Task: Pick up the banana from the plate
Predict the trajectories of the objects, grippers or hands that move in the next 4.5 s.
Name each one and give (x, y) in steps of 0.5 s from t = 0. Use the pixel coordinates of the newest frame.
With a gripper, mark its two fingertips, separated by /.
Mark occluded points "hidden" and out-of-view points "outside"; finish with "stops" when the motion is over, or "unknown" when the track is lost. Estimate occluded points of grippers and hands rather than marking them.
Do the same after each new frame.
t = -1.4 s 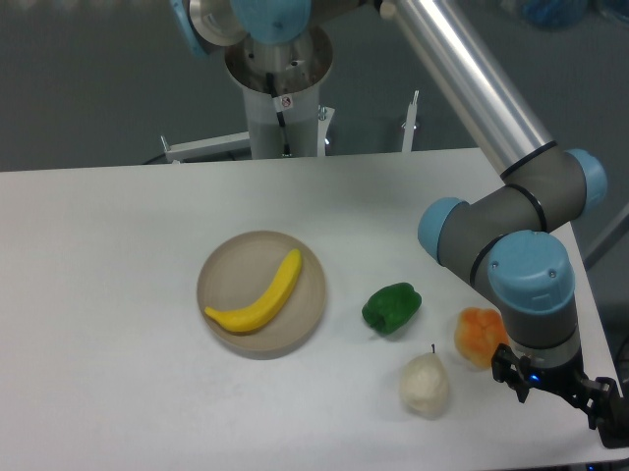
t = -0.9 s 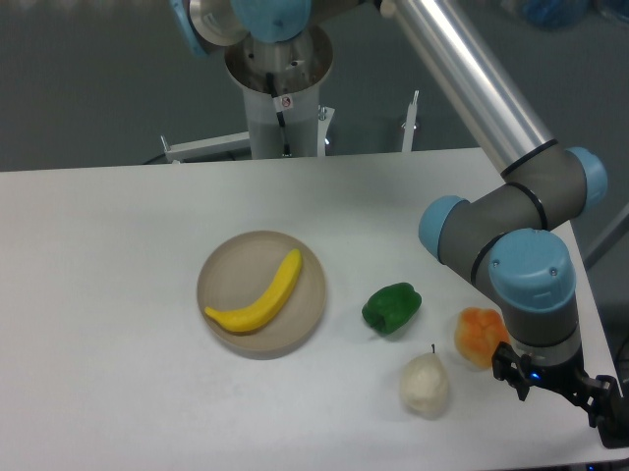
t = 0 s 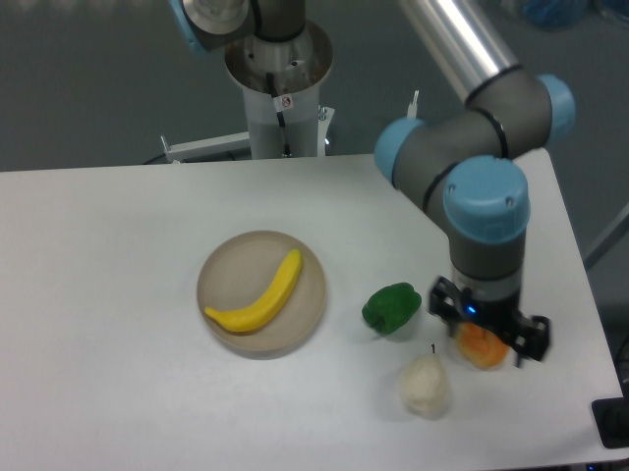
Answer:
yellow banana: (261, 297) (261, 297) (261, 297) (261, 297) (261, 297) (261, 297) (261, 296) (271, 298) (302, 303) (379, 292)
gripper: (526, 359)/(463, 332) (428, 299)/(373, 270) (367, 295)/(317, 272) (320, 297)/(274, 274) (305, 297)/(261, 274) (297, 302)/(255, 278) (283, 297)/(267, 288) (282, 298)/(269, 290) (324, 301)/(310, 295) (405, 294)/(391, 288)

